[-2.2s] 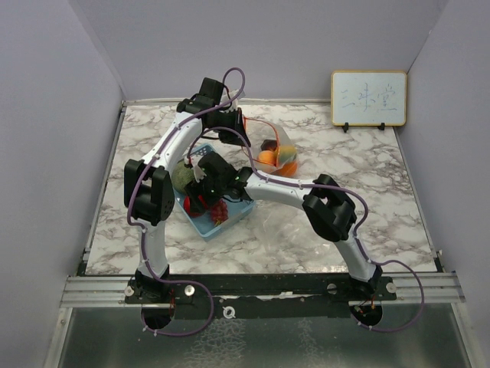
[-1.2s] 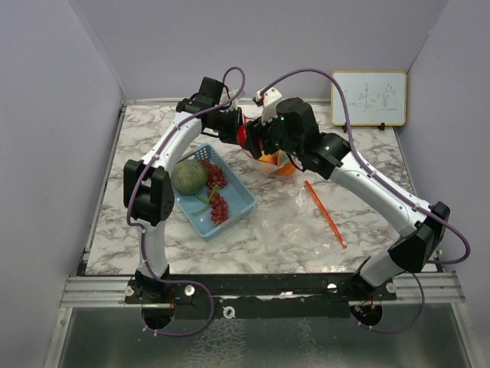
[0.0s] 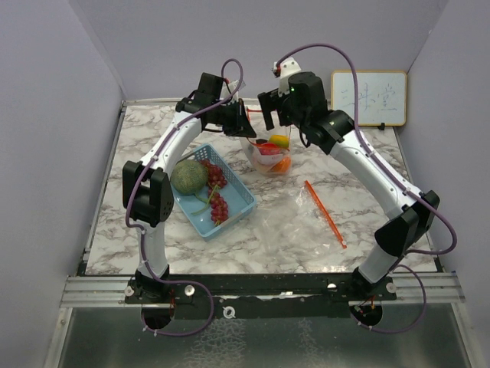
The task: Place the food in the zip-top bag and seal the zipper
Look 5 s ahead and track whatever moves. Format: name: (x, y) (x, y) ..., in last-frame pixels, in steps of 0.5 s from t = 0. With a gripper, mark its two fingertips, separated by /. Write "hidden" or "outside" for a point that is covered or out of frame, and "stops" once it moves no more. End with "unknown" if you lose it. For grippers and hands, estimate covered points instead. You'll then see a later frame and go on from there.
red apple: (269, 150) (269, 151) (267, 154) (270, 156) (274, 159) (277, 162) (281, 164) (284, 162) stops
clear zip-top bag with white label: (269, 145) (268, 145) (265, 146) (266, 147) (268, 149) (270, 152) stops
orange peach: (264, 161) (263, 162) (261, 163) (262, 165) (265, 167) (267, 169) (270, 171) stops
dark purple fruit: (260, 145) (259, 145) (257, 144) (258, 146) (259, 150) (259, 153) (260, 156) (259, 158) stops
robot's left gripper: (257, 135)/(257, 135) (260, 134)/(260, 134) (250, 111)/(261, 112) (206, 130)/(215, 132) (228, 120)/(232, 126) (235, 134)/(240, 143) (243, 131)/(250, 142) (231, 140)/(239, 150) (237, 136)/(244, 149) (252, 143)/(256, 155) (254, 146)/(255, 146)
robot's right gripper: (266, 114)/(293, 102) (270, 126)/(280, 121) (284, 129)/(285, 128) (287, 129)/(287, 129) (284, 130)/(285, 130) (284, 126)/(285, 125) stops

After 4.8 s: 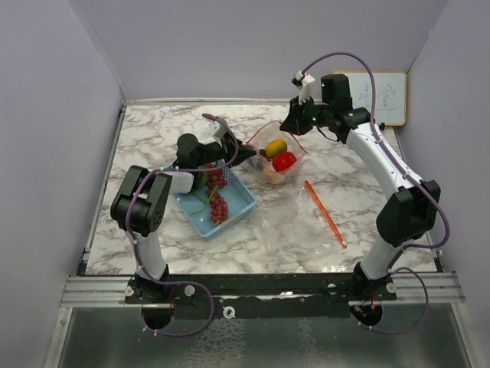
clear zip-top bag with white label: (276, 153) (272, 151) (270, 152) (269, 156) (269, 156) (269, 156) (269, 157) (269, 157) (268, 157) (267, 157) (269, 162)
yellow-green mango: (276, 148) (271, 146) (268, 146) (266, 149) (266, 149) (266, 149) (265, 149) (265, 149) (264, 150) (262, 151) (265, 156)
orange peach: (273, 173) (269, 171) (266, 171) (264, 174) (264, 174) (264, 174) (264, 175) (263, 175) (261, 175) (260, 175) (259, 179)
dark purple fruit: (259, 159) (253, 161) (249, 161) (246, 163) stops
robot's left gripper: (254, 148)/(256, 151) (251, 141)/(251, 141) (253, 139)/(253, 139) (252, 146)/(252, 146) stops
robot's right gripper: (281, 128)/(281, 127) (280, 127)/(288, 122) (239, 129)/(247, 113) (248, 127)/(252, 118) (241, 139)/(244, 130) (239, 140)/(241, 133) (239, 139)/(241, 131) (241, 135)/(241, 133) (250, 131)/(251, 131) (251, 131)/(253, 124) (237, 138)/(238, 129)

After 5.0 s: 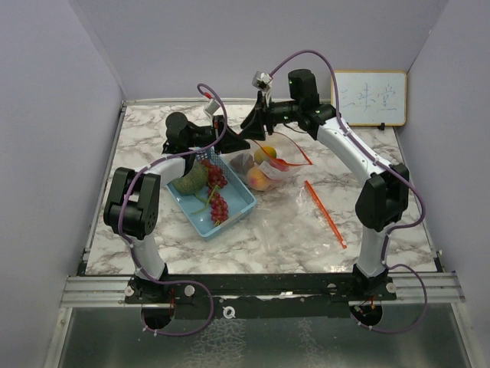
red apple: (278, 167) (278, 167) (278, 167) (274, 168) (266, 158) (266, 153) (256, 134) stops
clear zip-top bag with white label: (269, 162) (269, 162) (269, 162) (265, 163) (256, 152) (255, 146) (236, 135) stops
yellow-green mango: (265, 156) (265, 156) (265, 156) (263, 156) (256, 146) (254, 140) (231, 125) stops
orange peach: (259, 179) (258, 179) (258, 179) (256, 178) (249, 168) (251, 162) (228, 148) stops
dark purple fruit: (242, 163) (242, 163) (242, 163) (240, 162) (234, 155) (233, 152) (214, 139) stops
robot's left gripper: (250, 145)/(250, 145) (250, 145)/(250, 145) (250, 145)/(250, 145) (244, 140)/(244, 140) (231, 127)/(231, 127) (231, 124)/(231, 124) (227, 96)/(228, 99) (207, 100)/(208, 100) (191, 84)/(209, 84) (166, 104)/(193, 104) (167, 105)/(194, 104)
robot's right gripper: (239, 136)/(240, 127) (238, 137)/(239, 132) (239, 135)/(239, 134) (257, 138)/(258, 137) (283, 142)/(284, 141) (300, 138)/(304, 136) (300, 123)/(320, 118) (306, 175)/(326, 176) (307, 200)/(327, 202) (307, 206)/(325, 207) (307, 205)/(323, 206)

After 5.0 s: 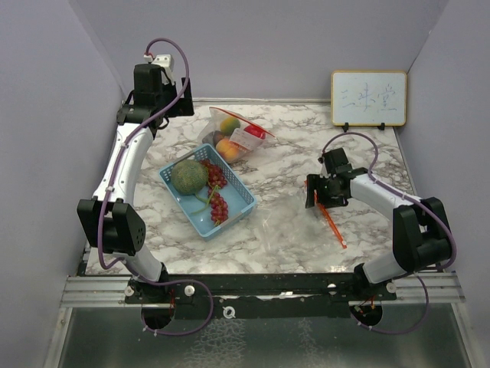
clear zip-top bag with white label: (234, 136) (234, 136) (236, 135) (240, 117) stops
clear zip-top bag with orange zipper: (299, 222) (294, 217) (291, 149) (288, 143) (283, 145) (293, 149) (292, 150) (291, 151) (291, 148) (289, 150) (263, 143)
orange peach: (227, 149) (227, 149) (227, 149) (240, 137) (240, 136) (242, 136) (242, 136) (242, 136) (242, 136) (239, 136) (236, 136)
robot's left gripper: (166, 106)/(193, 105) (190, 106)/(202, 106) (259, 109)/(268, 110) (285, 124)/(295, 123) (291, 122)/(301, 121) (298, 127)/(298, 127) (289, 132)/(289, 132) (289, 132)/(289, 132) (290, 130)/(290, 130) (260, 132)/(260, 132) (249, 121)/(249, 121)
robot's right gripper: (307, 205)/(324, 206) (311, 202)/(312, 202) (307, 137)/(308, 137) (299, 132)/(299, 132) (291, 134)/(292, 134) (288, 135)/(288, 135) (297, 122)/(309, 119) (296, 129)/(308, 128) (294, 141)/(302, 140) (327, 139)/(328, 139) (290, 128)/(313, 121)

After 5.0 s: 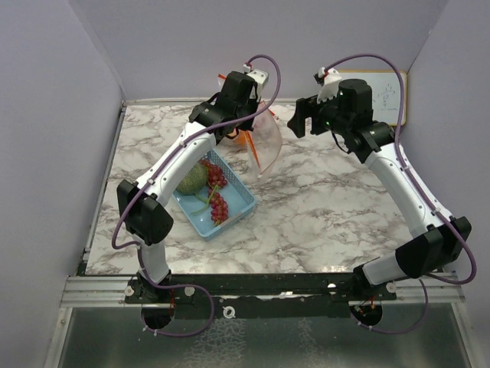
clear zip-top bag with orange zipper: (263, 143) (259, 140) (257, 137) (255, 133) (260, 133) (262, 132) (262, 132) (262, 132) (262, 132) (262, 132) (266, 133)
blue plastic basket: (208, 191) (208, 191) (208, 191) (208, 191) (247, 201) (272, 207) stops
green melon: (189, 177) (189, 177) (189, 177) (189, 177) (226, 192) (250, 200) stops
red grape bunch: (218, 207) (218, 207) (218, 207) (218, 207) (265, 214) (291, 218) (291, 219) (292, 222) (289, 210) (264, 159) (264, 133)
red grape bunch: (214, 174) (214, 174) (214, 174) (214, 174) (247, 182) (268, 189) stops
robot's right gripper: (288, 124)/(310, 115) (231, 173)/(246, 157) (230, 197)/(246, 184) (223, 217)/(237, 204) (251, 209)/(268, 200) (291, 201)/(310, 196) (275, 203)/(291, 197) (282, 222)/(299, 217) (290, 196)/(291, 196) (268, 145)/(269, 144) (269, 130)/(270, 129)

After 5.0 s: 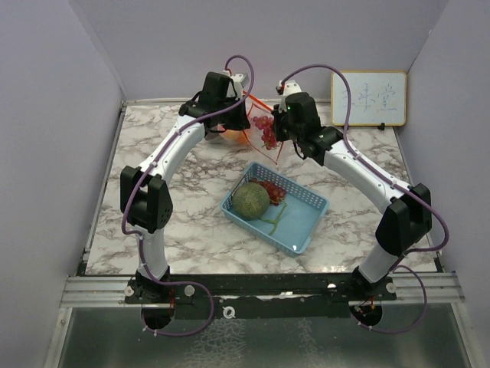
green melon: (251, 201) (251, 201) (251, 201) (251, 201) (252, 200) (253, 199) (262, 200) (272, 197) stops
red grape bunch: (265, 131) (278, 139) (271, 149) (271, 153) (268, 156) stops
red grape bunch: (270, 191) (270, 191) (270, 191) (270, 191) (269, 190) (269, 188) (272, 164) (268, 136) (266, 146) stops
robot's right gripper: (274, 126)/(275, 126) (266, 127)/(290, 119) (270, 157)/(287, 147) (272, 201)/(286, 196) (271, 197)/(284, 194) (282, 196)/(283, 196) (284, 159)/(285, 158) (275, 138)/(276, 137) (268, 142)/(290, 131) (284, 196)/(303, 189) (292, 208)/(310, 207)

